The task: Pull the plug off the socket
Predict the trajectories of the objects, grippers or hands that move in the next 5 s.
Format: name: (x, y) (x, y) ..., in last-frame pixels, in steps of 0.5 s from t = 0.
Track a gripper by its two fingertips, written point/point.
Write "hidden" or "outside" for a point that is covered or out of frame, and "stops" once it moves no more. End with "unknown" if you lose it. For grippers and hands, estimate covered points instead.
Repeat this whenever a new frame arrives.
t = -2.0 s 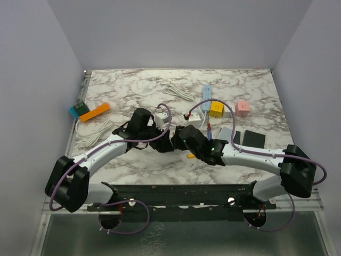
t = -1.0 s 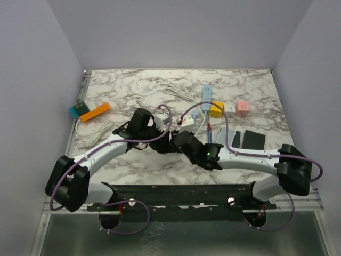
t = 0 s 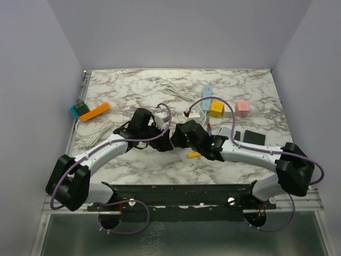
robot's right gripper: (173, 138)/(180, 137) (173, 137)/(180, 136) (172, 138)/(179, 136) (169, 139)/(177, 137) (171, 136)/(179, 135) (173, 136)/(180, 135) (172, 138)/(179, 135) (173, 136)/(181, 135) (176, 132)/(183, 131) (176, 132)/(184, 131) (192, 125)/(200, 125)

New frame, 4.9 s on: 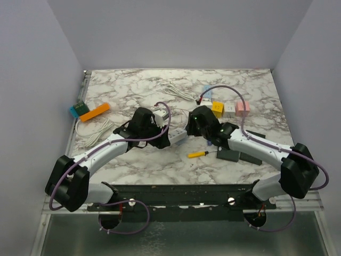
white power strip: (171, 138) (171, 135) (169, 131) (168, 131) (168, 129) (170, 121) (183, 129) (182, 135) stops
light blue power strip: (207, 98) (207, 98) (207, 98) (207, 98) (207, 98) (207, 98) (212, 94) stops
bundled light blue cord: (188, 128) (188, 127) (188, 127) (188, 127) (188, 127) (188, 127) (195, 123) stops
robot's left gripper: (164, 139)/(170, 144) (164, 138)/(170, 142) (162, 135)/(168, 139) (161, 134)/(168, 139) (161, 134)/(168, 139) (165, 126)/(173, 128) (179, 131)/(187, 133) (179, 134)/(189, 137) (179, 133)/(194, 139) (169, 115)/(186, 121) (113, 111)/(131, 112)
robot's right gripper: (188, 127)/(196, 127) (207, 117)/(214, 117) (206, 123)/(213, 123) (204, 123)/(214, 123) (202, 121)/(215, 121) (206, 115)/(220, 115) (209, 117)/(224, 117) (210, 117)/(224, 118) (211, 117)/(225, 117) stops

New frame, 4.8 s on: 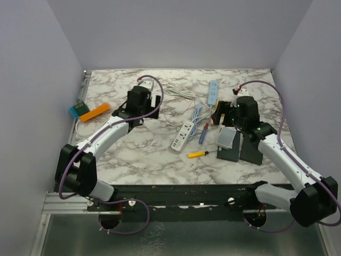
white power strip: (182, 135) (182, 135) (182, 135) (182, 135) (182, 135) (182, 135) (182, 135) (186, 138) (191, 142) (197, 145) (198, 146)
orange power strip: (95, 112) (94, 112) (94, 112) (94, 112) (97, 111) (101, 112) (105, 114) (113, 116) (119, 118) (125, 121) (126, 121)
dark green cube adapter: (81, 109) (81, 109) (81, 109) (81, 109) (85, 112) (92, 117) (100, 121) (109, 125) (116, 127) (123, 128) (124, 129)
bright blue plug: (74, 112) (74, 112) (74, 112) (74, 113) (75, 115) hidden hidden (112, 137) (118, 138) (124, 139) (126, 139)
small white plug: hidden hidden hidden hidden hidden hidden (96, 116) (103, 118) (110, 120) (116, 122) (117, 122)
bundled white cord: (97, 133) (98, 133) (98, 133) (101, 133) (113, 134) (129, 136) (145, 138) (158, 138) (164, 139) (170, 139) (172, 139)
robot's left gripper: (139, 107)/(157, 110) (106, 118)/(123, 119) (102, 123)/(118, 124) (107, 124)/(114, 124) (120, 124)/(126, 125) (134, 125)/(139, 125) (155, 126)/(160, 127) (181, 128)/(184, 129) (182, 121)/(196, 124) (138, 95)/(156, 95) (103, 109)/(119, 102)
robot's right gripper: (213, 116)/(227, 116) (211, 115)/(226, 114) (211, 114)/(226, 114) (211, 114)/(226, 114) (211, 114)/(226, 114) (211, 114)/(226, 114) (211, 114)/(226, 114) (212, 113)/(227, 113) (215, 112)/(230, 112) (203, 117)/(217, 113) (154, 137)/(164, 129)

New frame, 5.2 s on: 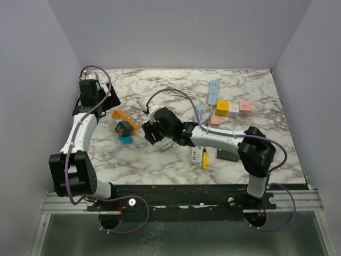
orange power strip: (126, 121) (126, 121) (126, 121) (139, 122) (146, 124) (149, 125) (148, 125) (149, 125) (152, 126) stops
dark green cube adapter: (124, 129) (124, 129) (125, 129) (138, 132) (143, 134) (144, 134) stops
bright blue plug: (126, 139) (126, 139) (127, 139) (138, 143) (142, 144) stops
small white plug: (117, 122) (117, 122) (118, 122) (131, 125) (140, 125) (143, 125) (143, 125) (145, 124) (147, 124) stops
bundled white cord: (172, 139) hidden hidden (184, 140) (184, 141) stops
robot's left gripper: (102, 106)/(118, 99) (102, 105)/(118, 99) (103, 105)/(118, 99) (106, 111)/(121, 103) (124, 123)/(137, 116) (136, 126)/(144, 122) (138, 127)/(144, 123) (142, 126)/(145, 124) (142, 126)/(145, 124) (144, 123)/(147, 121) (145, 122)/(148, 121)
robot's right gripper: (146, 137)/(154, 129) (141, 141)/(147, 135) (142, 138)/(142, 137) (155, 142)/(155, 142) (158, 148)/(158, 148) (159, 149)/(159, 149) (159, 149)/(159, 149) (159, 149)/(159, 149) (157, 151)/(168, 147) (166, 120)/(182, 119) (160, 123)/(174, 123)

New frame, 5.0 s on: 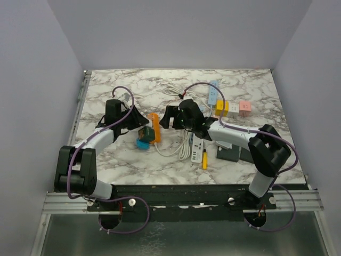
orange power strip: (154, 127) (154, 127) (155, 127) (155, 127) (155, 127) (155, 127) (154, 127) (154, 127) (154, 127) (156, 128) (162, 132)
dark green cube adapter: (147, 134) (147, 134) (147, 134) (147, 134) (147, 134) (147, 134) (147, 134) (147, 134) (147, 134) (149, 134) (157, 137)
bright blue plug: (143, 144) (143, 144) (143, 144) (143, 144) (143, 144) (143, 144) (143, 144) (143, 144) (143, 144) (144, 143) (150, 143)
small white plug: (148, 123) (149, 117) hidden hidden hidden hidden hidden hidden (213, 137) (213, 137) hidden
robot's left gripper: (145, 122)/(148, 121) (145, 115)/(148, 114) (164, 127)/(166, 127) (171, 134)/(173, 134) (173, 136)/(174, 136) (170, 135)/(175, 135) (145, 114)/(158, 115) (135, 124)/(149, 121) (135, 128)/(149, 125) (145, 133)/(157, 131) (154, 132)/(166, 133)
robot's right gripper: (160, 123)/(174, 123) (165, 124)/(179, 122) (174, 128)/(186, 119) (171, 144)/(179, 132) (170, 142)/(175, 135) (172, 141)/(176, 136) (197, 129)/(203, 127) (216, 125)/(223, 126) (210, 124)/(225, 124) (200, 122)/(214, 120) (180, 134)/(192, 130)

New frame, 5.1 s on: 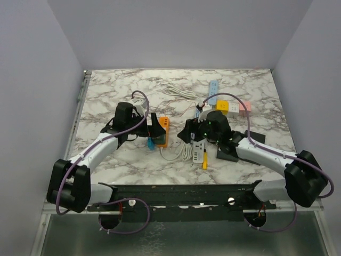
white power strip: (199, 147) (199, 147) (199, 147) (199, 147) (199, 147) (200, 147) (202, 148) (202, 148) (202, 148) (204, 148) (206, 148)
orange power strip: (163, 132) (163, 132) (163, 132) (164, 132) (164, 132) (169, 134) (173, 135) stops
dark green cube adapter: (159, 137) (159, 137) (159, 137) (159, 137) (159, 137) (164, 138) (168, 140) (168, 139) (168, 139) (170, 139) (172, 140)
bright blue plug: (151, 143) (151, 143) (152, 143) (152, 143) (152, 142) (156, 144) (161, 145) (161, 144) (161, 144) (164, 146) (166, 147)
yellow screwdriver: (205, 156) (205, 156) (205, 156) (205, 156) (205, 156) (207, 156) (210, 156) (210, 156) (211, 156) (213, 156) (215, 156)
bundled white cord: (185, 146) (185, 146) (185, 146) (185, 146) (185, 146) (187, 146) (190, 147) (190, 147) (190, 147) (192, 147) (194, 147)
robot's left gripper: (153, 131)/(166, 132) (149, 124)/(163, 126) (140, 144)/(154, 141) (144, 145)/(155, 142) (149, 145)/(154, 144) (155, 143)/(157, 143) (160, 145)/(161, 145) (160, 145)/(161, 145) (159, 145)/(161, 145) (163, 146)/(165, 146) (166, 147)/(167, 148)
robot's right gripper: (178, 135)/(189, 131) (166, 140)/(177, 135) (164, 136)/(176, 131) (164, 136)/(175, 130) (163, 135)/(175, 130) (168, 135)/(181, 132) (165, 137)/(177, 137) (161, 138)/(174, 138) (162, 136)/(173, 135) (166, 137)/(177, 134) (170, 140)/(179, 135)

